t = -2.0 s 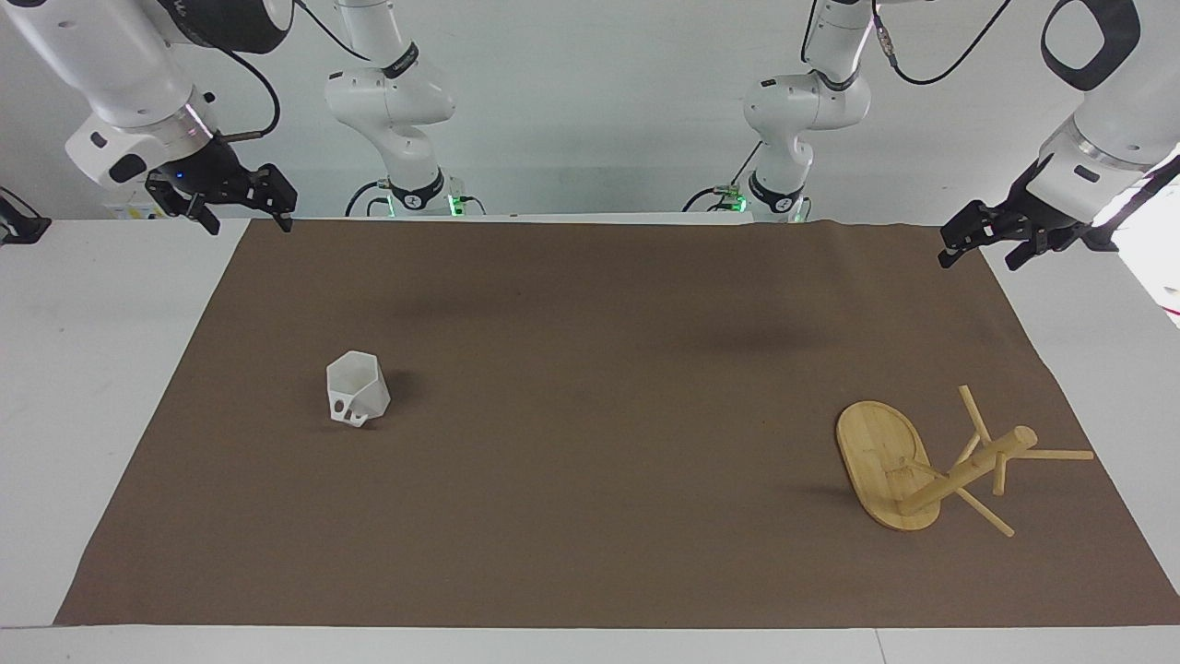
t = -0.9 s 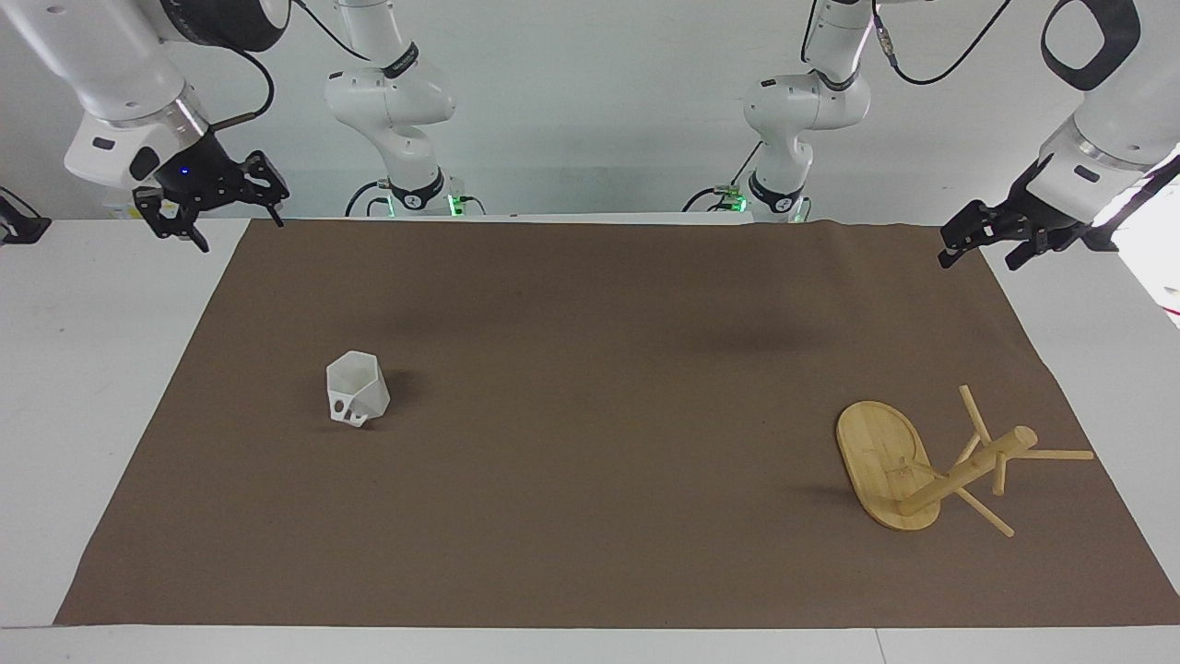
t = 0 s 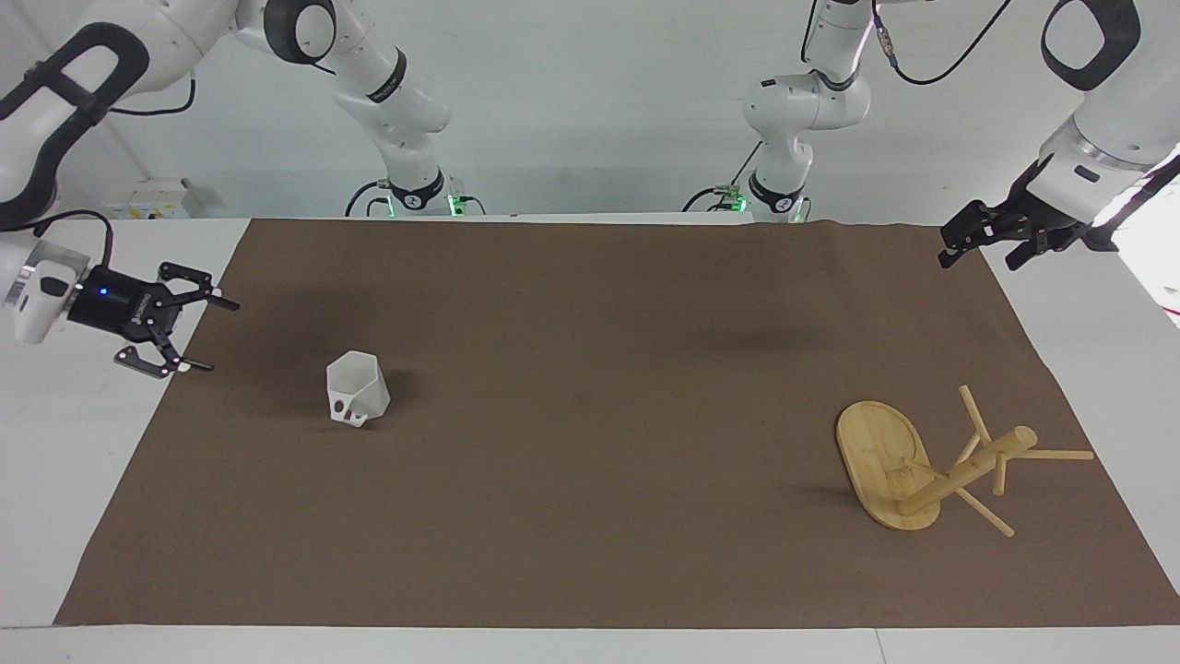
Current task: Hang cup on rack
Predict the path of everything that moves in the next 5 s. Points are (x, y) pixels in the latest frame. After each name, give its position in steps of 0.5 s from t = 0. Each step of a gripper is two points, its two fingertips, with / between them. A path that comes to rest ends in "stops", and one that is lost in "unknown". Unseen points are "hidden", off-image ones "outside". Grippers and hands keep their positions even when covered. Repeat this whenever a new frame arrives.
white hexagonal cup: (358, 389) (358, 389) (358, 389) (358, 389) (362, 388) (365, 384) (377, 382) (468, 378) (578, 369) (653, 355) (682, 352)
robot's left gripper: (948, 262)/(1010, 263) (948, 262)/(1010, 263) (948, 262)/(1011, 263) (948, 262)/(1011, 263) (948, 262)/(1011, 263) (948, 262)/(1011, 263) (949, 262)/(1011, 263) (952, 262)/(1013, 262) (855, 295)/(911, 283) (744, 318)/(795, 300) (689, 342)/(737, 320)
robot's right gripper: (213, 366)/(237, 310) (275, 411)/(285, 360) (319, 412)/(327, 367) (347, 406)/(352, 363) (357, 417)/(364, 373) (374, 410)/(378, 367) (401, 404)/(403, 370) (455, 413)/(455, 374) (608, 401)/(607, 359) (669, 386)/(667, 346) (703, 374)/(702, 335)

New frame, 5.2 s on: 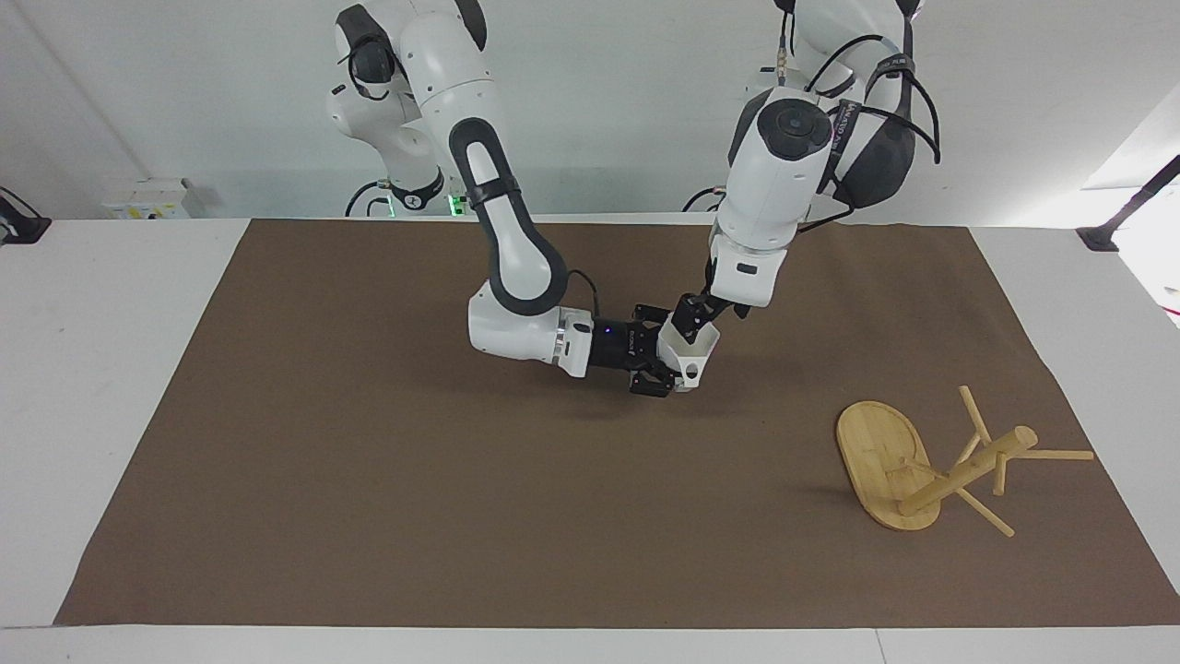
white hexagonal cup: (686, 354) (686, 354) (686, 354) (684, 358) (710, 373) (778, 433) (820, 432) (856, 440) (883, 450) (902, 462) (909, 472)
robot's left gripper: (692, 339)/(738, 316) (688, 340)/(720, 321) (702, 336)/(704, 335) (700, 340)/(702, 339) (724, 354)/(725, 353) (789, 415)/(790, 414) (831, 415)/(832, 415) (868, 422)/(869, 421) (878, 429)/(879, 429) (906, 435)/(907, 435) (909, 437)/(915, 429)
robot's right gripper: (700, 377)/(700, 337) (700, 377)/(699, 338) (700, 378)/(699, 338) (685, 388)/(686, 338) (576, 410)/(574, 359) (405, 400)/(410, 347) (343, 326)/(362, 269) (301, 289)/(343, 239) (268, 265)/(331, 241) (240, 251)/(303, 240) (240, 246)/(308, 242)

